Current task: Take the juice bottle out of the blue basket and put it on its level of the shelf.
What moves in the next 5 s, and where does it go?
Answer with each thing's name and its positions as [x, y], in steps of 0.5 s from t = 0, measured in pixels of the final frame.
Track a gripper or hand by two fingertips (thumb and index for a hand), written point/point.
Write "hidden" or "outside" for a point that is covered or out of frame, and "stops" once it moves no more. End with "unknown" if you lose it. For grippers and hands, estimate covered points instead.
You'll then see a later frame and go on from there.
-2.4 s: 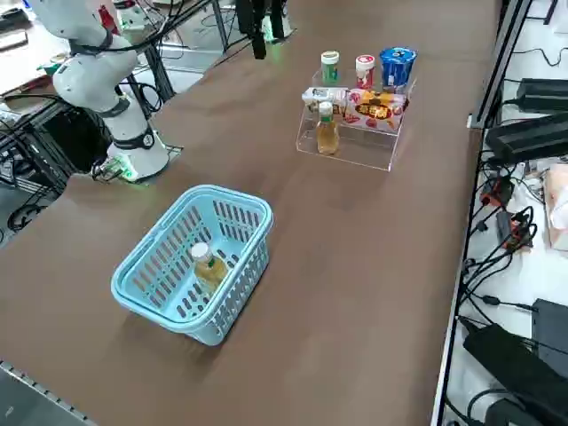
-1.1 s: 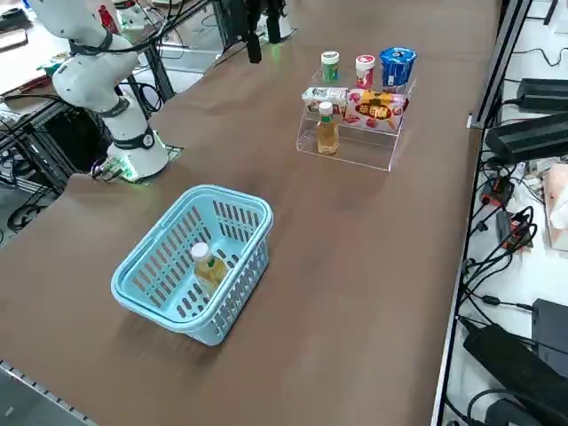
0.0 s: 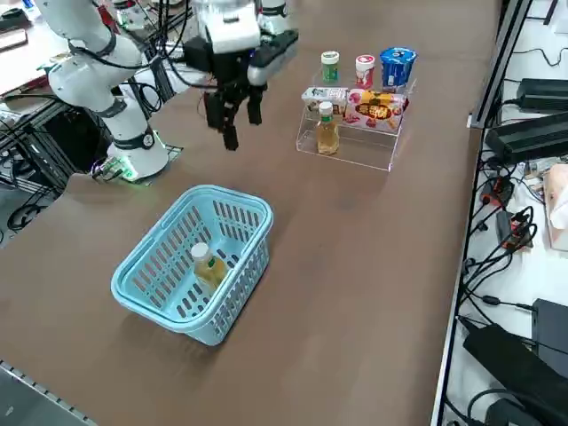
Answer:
gripper: [231, 149]/[256, 124] [217, 188]/[244, 162] [196, 221]/[224, 192] [189, 240]/[216, 209] [190, 257]/[215, 226] [195, 264]/[218, 232] [194, 269]/[218, 238] [194, 273]/[217, 242] [194, 274]/[216, 245] [195, 274]/[212, 251] [198, 272]/[211, 254]

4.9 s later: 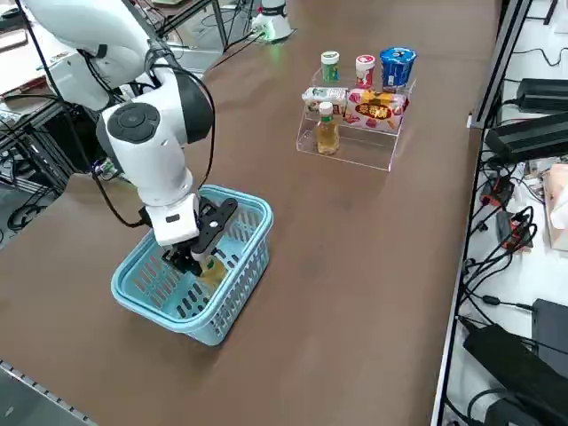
juice bottle with white cap: [210, 270] [210, 265] [210, 261] [223, 223] [240, 174] [259, 133] [283, 120] [308, 106] [329, 97] [342, 100] [353, 108]
gripper: [198, 272]/[211, 254] [198, 272]/[211, 254] [198, 264]/[210, 245] [191, 227]/[203, 206] [214, 164]/[223, 144] [255, 118]/[258, 101] [296, 85]/[291, 72] [314, 80]/[307, 69] [334, 84]/[324, 74] [348, 85]/[336, 77] [360, 93]/[346, 86]

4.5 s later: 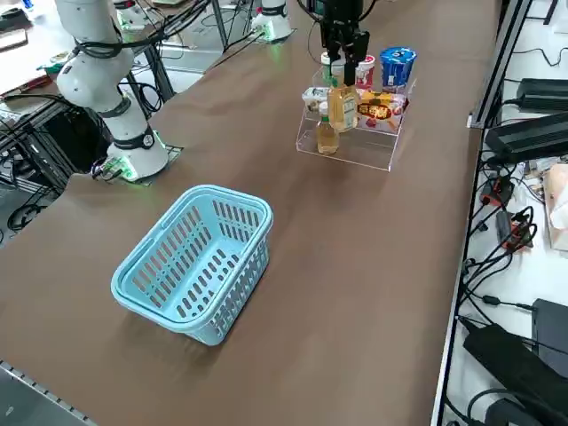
juice bottle with white cap: [342, 100] [353, 108] [358, 110] [363, 112] [363, 118] [362, 124] [362, 127] [360, 129] [359, 130] [360, 134] [360, 136]
gripper: [348, 85]/[336, 77] [360, 93]/[346, 86] [370, 97]/[354, 92] [372, 97]/[356, 94] [373, 108]/[356, 104] [372, 113]/[355, 110] [372, 114]/[355, 112] [371, 112]/[354, 110] [369, 117]/[352, 115] [368, 122]/[351, 119] [376, 122]/[350, 118]

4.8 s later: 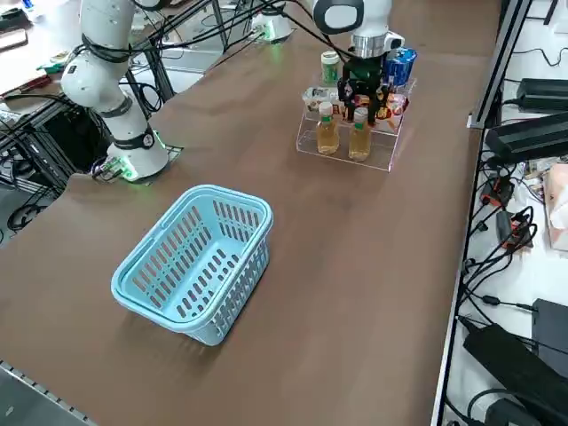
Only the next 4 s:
red and white snack box: hidden hidden hidden hidden hidden hidden hidden [257, 384] [219, 393]
human hand on the right: outside outside outside outside outside outside outside [246, 391]/[275, 386] [206, 406]/[237, 402]
gripper: [371, 123]/[351, 120] [382, 119]/[352, 114] [390, 98]/[359, 92] [380, 70]/[355, 60] [361, 57]/[348, 42] [340, 57]/[337, 38] [300, 61]/[310, 41] [268, 51]/[287, 32] [257, 43]/[278, 25]

